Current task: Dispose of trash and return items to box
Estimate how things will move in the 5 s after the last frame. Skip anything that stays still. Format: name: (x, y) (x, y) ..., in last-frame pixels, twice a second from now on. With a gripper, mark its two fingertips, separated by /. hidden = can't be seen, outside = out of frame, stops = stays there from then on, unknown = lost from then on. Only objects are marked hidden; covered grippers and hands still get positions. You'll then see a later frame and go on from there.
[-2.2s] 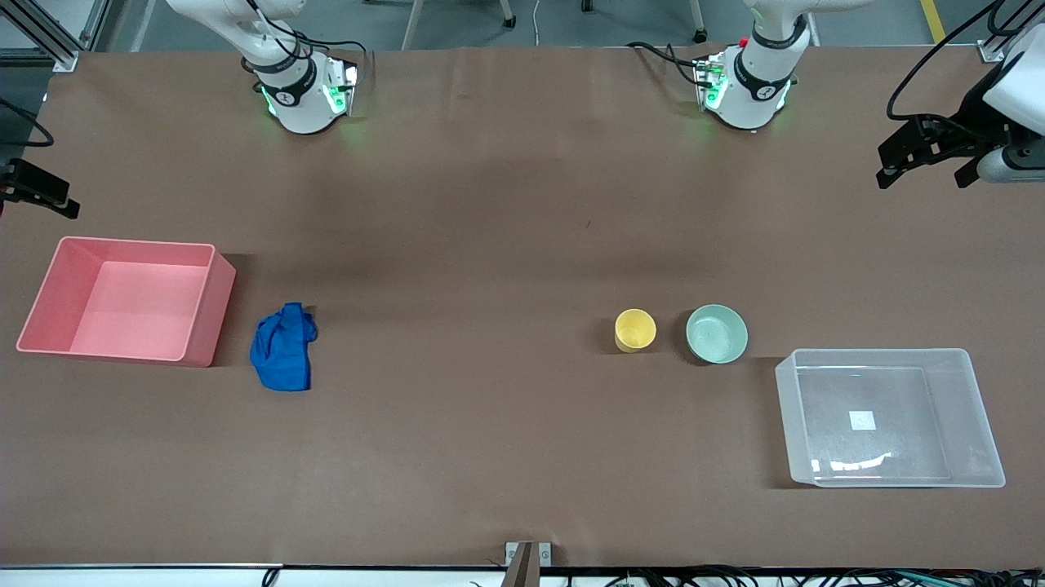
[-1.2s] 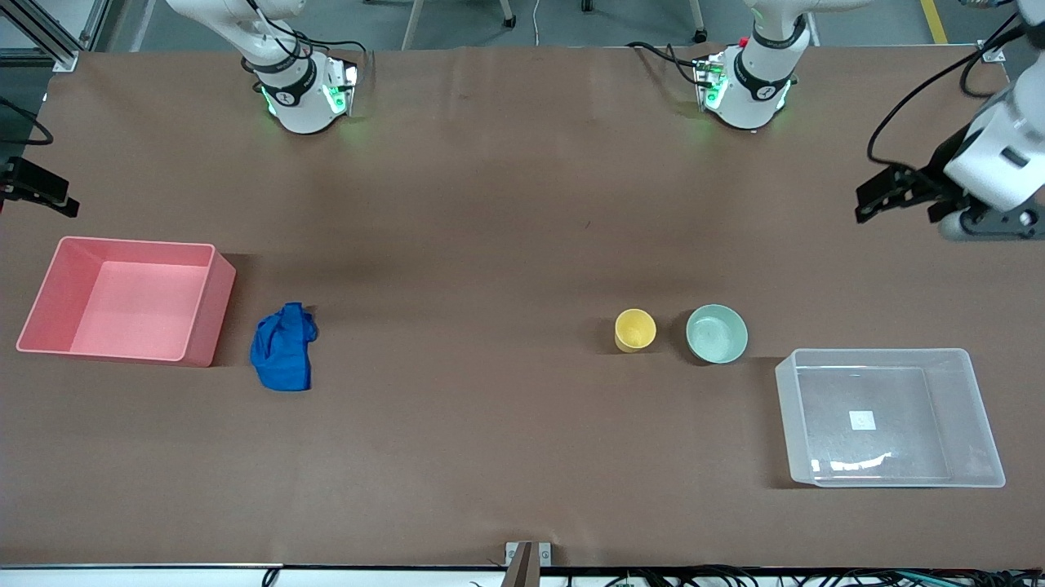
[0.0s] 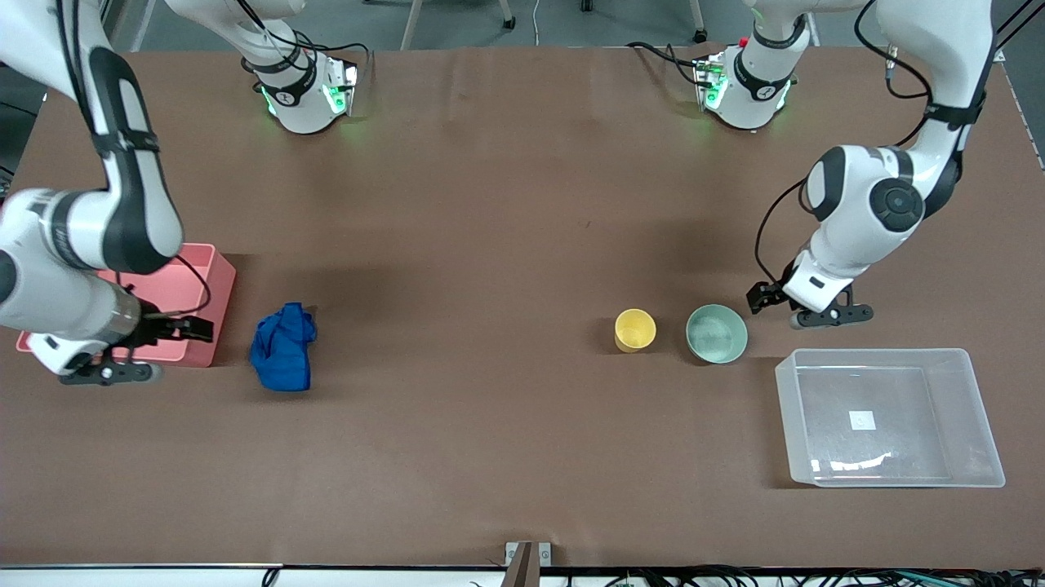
blue cloth: (284, 346) (284, 346) (284, 346) (283, 345) (282, 344) (269, 350) (239, 358) (179, 325) (141, 306) (143, 310) (163, 323)
mint green bowl: (717, 334) (717, 334) (717, 334) (757, 335) (803, 339) (849, 366) (854, 390) (843, 398) stops
robot's left gripper: (753, 310)/(790, 307) (729, 319)/(756, 315) (731, 325)/(742, 324) (752, 336)/(753, 335) (835, 336)/(837, 336) (902, 377)/(903, 377) (884, 398)/(885, 399) (872, 407)/(874, 408) (861, 409)/(875, 412) (854, 397)/(902, 402) (771, 350)/(818, 345)
robot's right gripper: (158, 340)/(209, 337) (202, 362)/(248, 358) (229, 373)/(271, 369) (244, 370)/(273, 367) (259, 367)/(266, 366) (260, 366)/(262, 366) (210, 357)/(212, 357) (141, 319)/(143, 319) (107, 302)/(109, 303) (95, 301)/(97, 301) (97, 309)/(116, 311)

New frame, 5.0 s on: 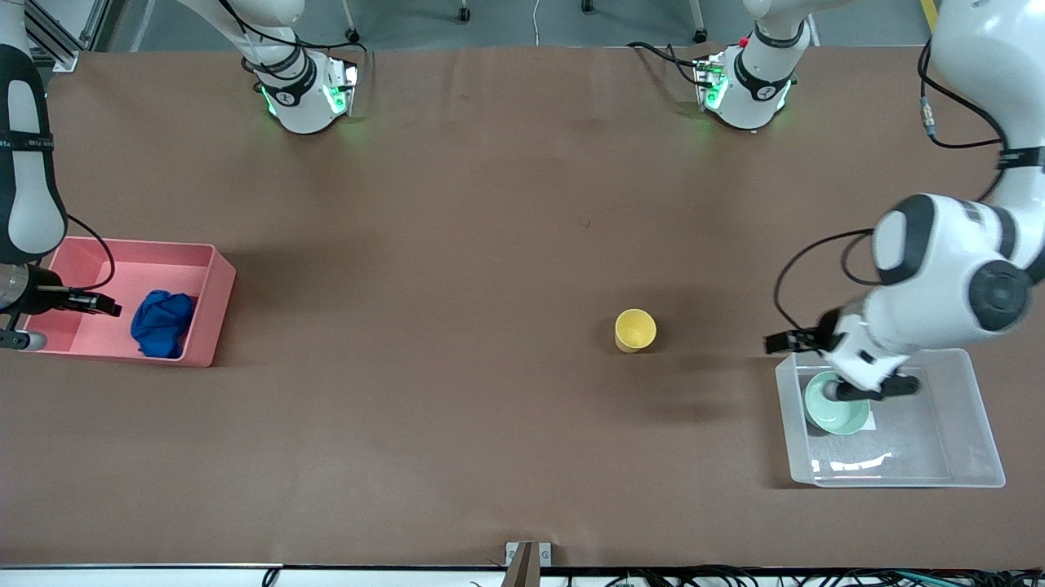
yellow cup: (635, 329) (635, 329) (635, 329) (633, 330) (654, 335) (726, 344) (841, 358) (863, 378) (852, 390) stops
robot's left gripper: (769, 349)/(817, 345) (674, 328)/(717, 316) (644, 331)/(674, 318) (638, 329)/(658, 321) (647, 329)/(648, 329) (741, 332)/(743, 331) (873, 354)/(875, 354) (891, 385)/(892, 386) (874, 392)/(876, 393) (861, 392)/(865, 393) (870, 396)/(903, 400)
robot's right gripper: (97, 309)/(116, 311) (49, 323)/(100, 325) (7, 287)/(71, 288) (27, 244)/(94, 245) (38, 223)/(105, 224) (28, 222)/(96, 223) stops

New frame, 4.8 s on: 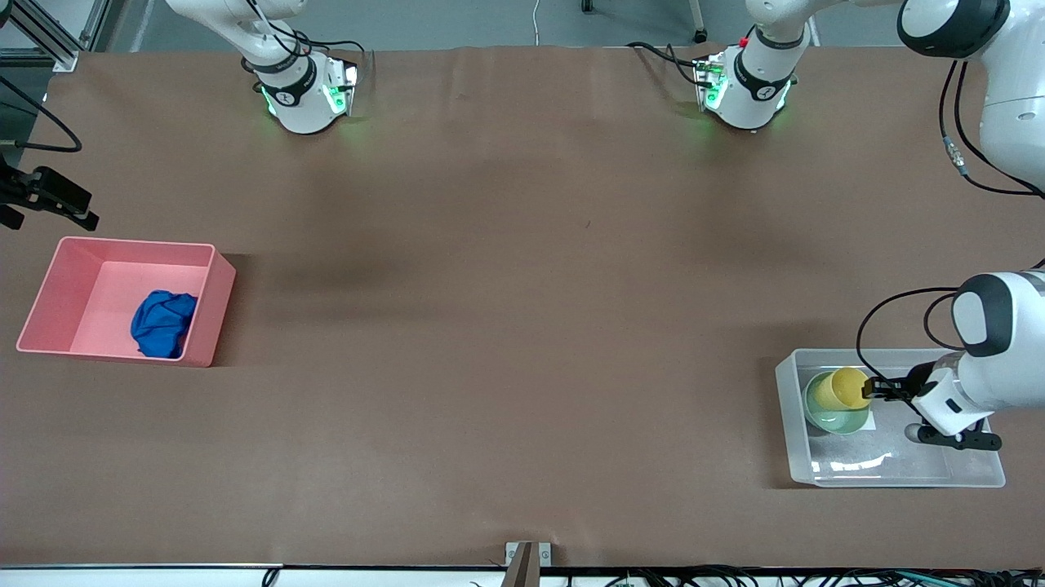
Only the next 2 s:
robot's left gripper: (865, 394)/(883, 396) (884, 382)/(936, 387) (880, 332)/(942, 328) (889, 292)/(961, 289) (882, 244)/(956, 243)

